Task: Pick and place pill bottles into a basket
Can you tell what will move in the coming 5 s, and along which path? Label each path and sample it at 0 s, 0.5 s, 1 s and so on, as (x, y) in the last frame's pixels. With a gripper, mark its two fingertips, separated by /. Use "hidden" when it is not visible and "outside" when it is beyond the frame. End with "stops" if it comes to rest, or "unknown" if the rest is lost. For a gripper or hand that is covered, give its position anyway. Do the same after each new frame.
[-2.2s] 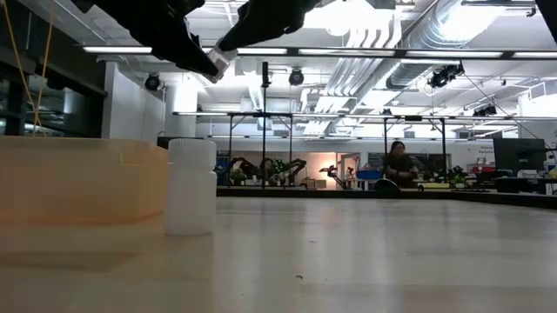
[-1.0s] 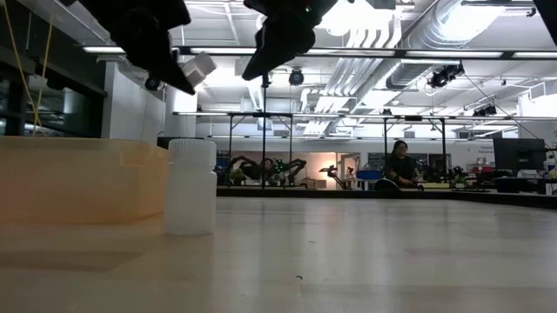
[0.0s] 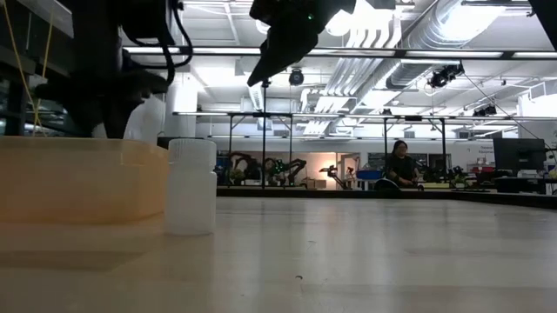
white capped pill bottle: (191, 187) (191, 187) (191, 187) (191, 187) (191, 187) (191, 187) (191, 187) (186, 187) (156, 130) (132, 96) (137, 131)
robot's left gripper: (98, 148)/(119, 147) (80, 158)/(104, 161) (123, 151)/(140, 151) (177, 92)/(182, 83) (170, 76)/(172, 63) (171, 74)/(171, 62) stops
robot's right gripper: (249, 81)/(247, 84) (252, 80)/(248, 84) (251, 54)/(242, 65) outside/(207, 8) outside (139, 105)/(158, 111) (186, 146)/(196, 153) (186, 169)/(193, 170) (148, 105)/(154, 111) (131, 80)/(138, 84) (130, 120)/(134, 122)

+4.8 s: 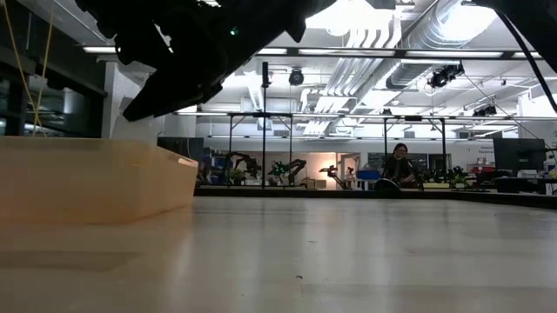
robot's left gripper: (173, 71)/(173, 59) (173, 71)/(173, 59) (173, 72)/(174, 59) (172, 41)/(173, 28) (177, 40)/(173, 28) (151, 47)/(144, 35) (140, 55)/(132, 44) (143, 73)/(134, 63) (142, 72)/(131, 61) stops
robot's right gripper: (128, 112)/(133, 114) (131, 145)/(134, 146) (125, 138)/(131, 142) (186, 33)/(189, 40) (289, 45)/(289, 45) (375, 58)/(375, 58) (418, 50)/(418, 50) (425, 73)/(425, 73) (427, 81)/(427, 81) stops

